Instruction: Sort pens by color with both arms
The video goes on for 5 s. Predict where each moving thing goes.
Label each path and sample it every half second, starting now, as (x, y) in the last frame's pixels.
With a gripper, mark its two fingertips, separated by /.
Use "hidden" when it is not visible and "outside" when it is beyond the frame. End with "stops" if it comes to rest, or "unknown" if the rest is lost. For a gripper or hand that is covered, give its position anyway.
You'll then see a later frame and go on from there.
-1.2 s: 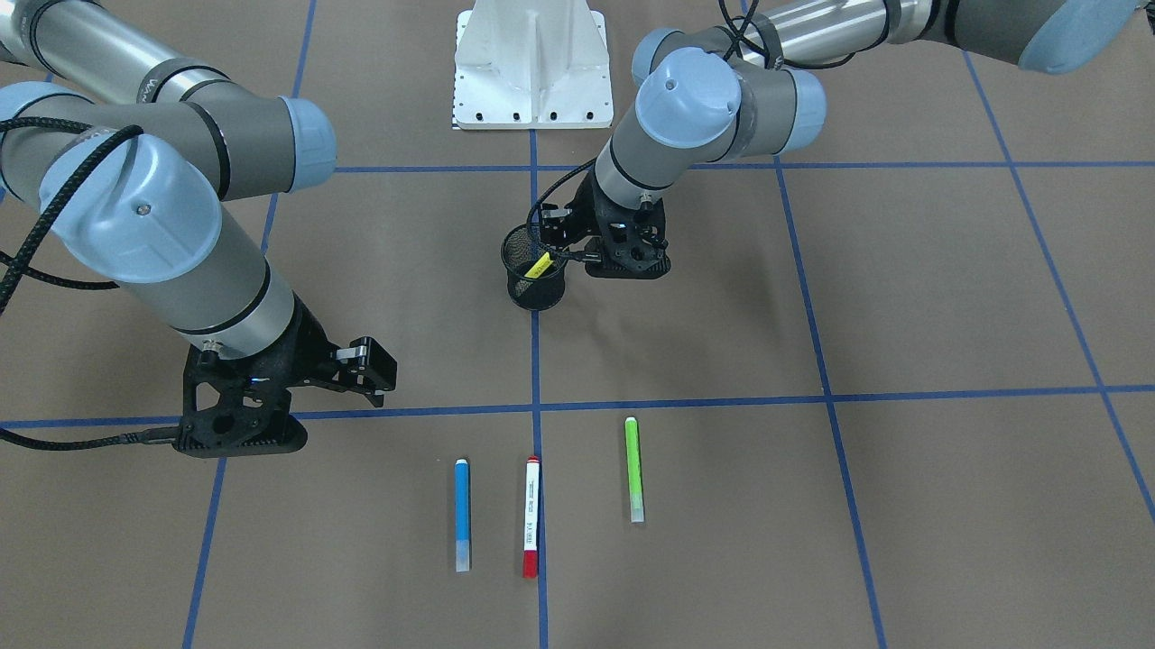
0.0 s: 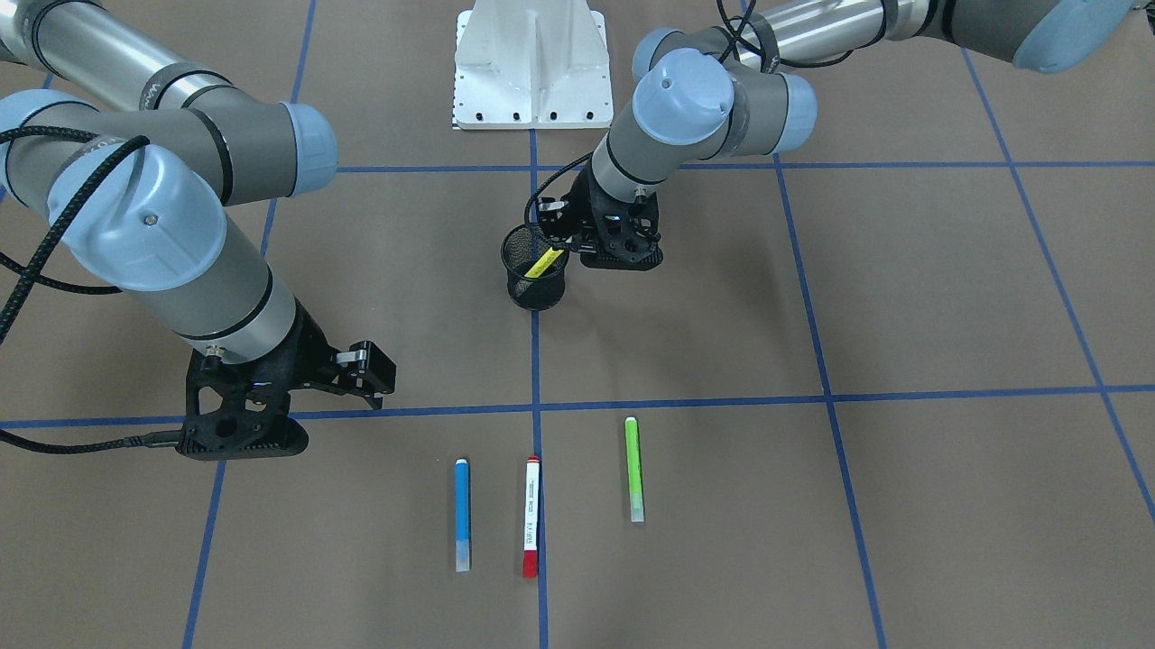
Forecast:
yellow marker pen: (538, 267) (536, 260) (535, 253) (575, 290) (632, 345) (690, 401) (710, 460) (723, 520) (713, 526) (698, 518) (686, 512)
robot's left gripper: (572, 246)/(553, 244) (567, 244)/(554, 243) (559, 231)/(547, 229) (582, 248)/(569, 247) (650, 280)/(637, 280) (717, 348)/(706, 352) (739, 431)/(731, 438) (736, 480)/(729, 487) (714, 469)/(703, 475) (716, 445)/(676, 461) (724, 404)/(662, 417)

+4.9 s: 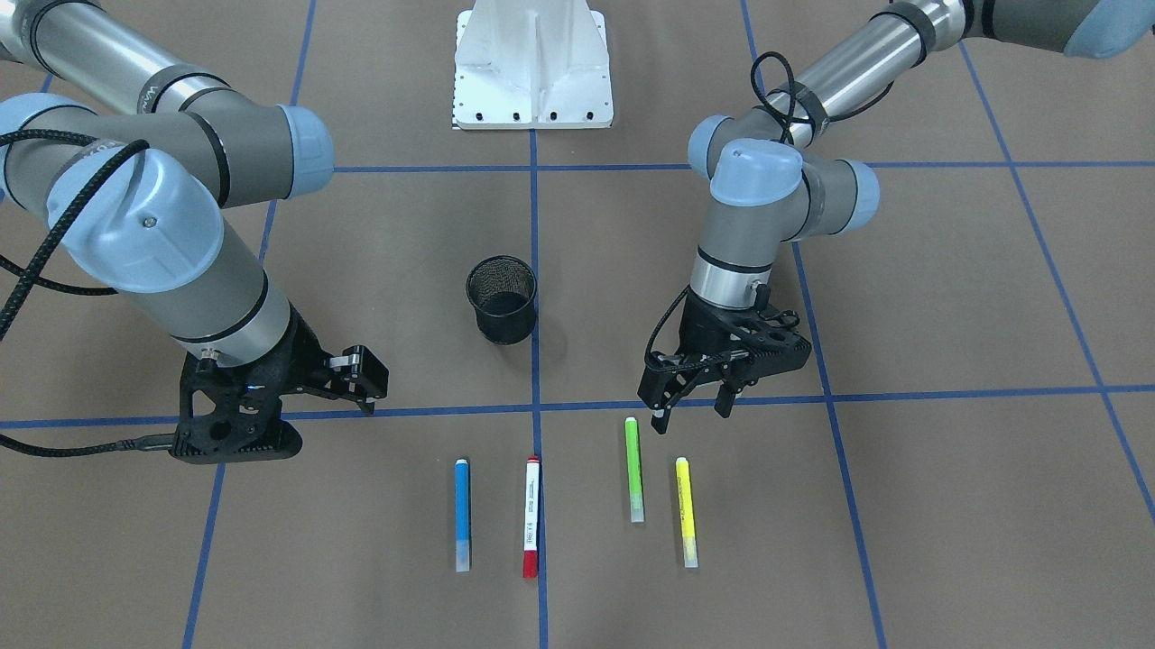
robot's left gripper: (719, 415)/(660, 429) (782, 364)/(709, 373) (960, 355)/(875, 347) outside/(1094, 335) outside outside outside outside outside stops
robot's right gripper: (368, 407)/(283, 413) (325, 395)/(240, 405) (204, 376)/(117, 391) outside outside outside outside outside stops

